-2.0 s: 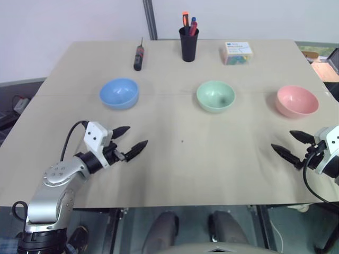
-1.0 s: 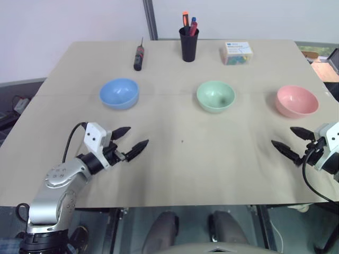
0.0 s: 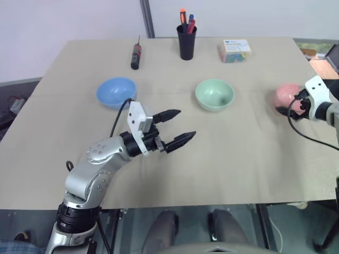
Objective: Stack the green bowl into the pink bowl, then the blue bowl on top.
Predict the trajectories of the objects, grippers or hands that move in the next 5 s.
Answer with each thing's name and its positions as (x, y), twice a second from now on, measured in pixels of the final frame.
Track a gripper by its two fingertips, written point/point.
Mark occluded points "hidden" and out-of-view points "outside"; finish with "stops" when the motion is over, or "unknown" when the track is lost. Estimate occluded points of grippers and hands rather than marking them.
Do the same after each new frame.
pink bowl: (295, 99) (299, 96) (261, 110) (210, 133) (205, 132) (203, 133) (199, 132) (196, 133) (195, 134) (198, 133) (191, 132)
green bowl: (215, 95) (213, 95) (208, 93) (204, 92) (204, 92) (202, 91) (198, 90) (198, 86) (203, 73) (188, 103) (190, 128)
blue bowl: (117, 93) (115, 94) (116, 94) (120, 92) (120, 92) (117, 92) (111, 94) (107, 95) (106, 95) (110, 94) (113, 92)
left gripper: (181, 111)/(197, 132) (181, 111)/(197, 130) (178, 114)/(194, 132) (174, 117)/(190, 135) (172, 115)/(188, 132) (164, 110)/(181, 125) (140, 108)/(159, 120) (127, 109)/(148, 121) (126, 113)/(146, 124) (136, 110)/(154, 122) (144, 103)/(162, 115)
right gripper: (294, 96)/(275, 108) (290, 100)/(282, 108) (257, 120)/(251, 126) (212, 140)/(212, 155) (206, 116)/(210, 140) (210, 81)/(204, 106) (201, 93)/(194, 105) (200, 97)/(197, 103) (202, 88)/(198, 94) (193, 120)/(191, 128) (190, 125)/(198, 147)

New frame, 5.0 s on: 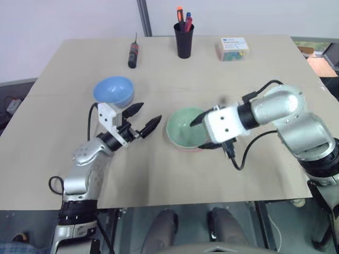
pink bowl: (191, 132) (200, 134) (202, 134) stops
green bowl: (190, 128) (200, 131) (202, 130) stops
blue bowl: (113, 92) (113, 92) (114, 92) (114, 92) (114, 92) (110, 91) (140, 88) (211, 75) (205, 110) (203, 125) (202, 125)
left gripper: (144, 103)/(162, 115) (135, 79)/(158, 84) (110, 89)/(127, 100) (113, 94)/(130, 106) (118, 98)/(130, 107) (121, 97)/(128, 102) (147, 96)/(154, 101) (203, 89)/(212, 103) (196, 108)/(201, 127) (173, 91)/(179, 108) (142, 124)/(151, 137)
right gripper: (190, 125)/(198, 147) (235, 64)/(227, 88) (260, 58)/(252, 81) (260, 80)/(251, 101) (260, 95)/(253, 115) (260, 92)/(253, 113) (263, 75)/(255, 99) (270, 81)/(260, 103) (274, 84)/(263, 106) (275, 94)/(265, 114) (282, 120)/(274, 138)

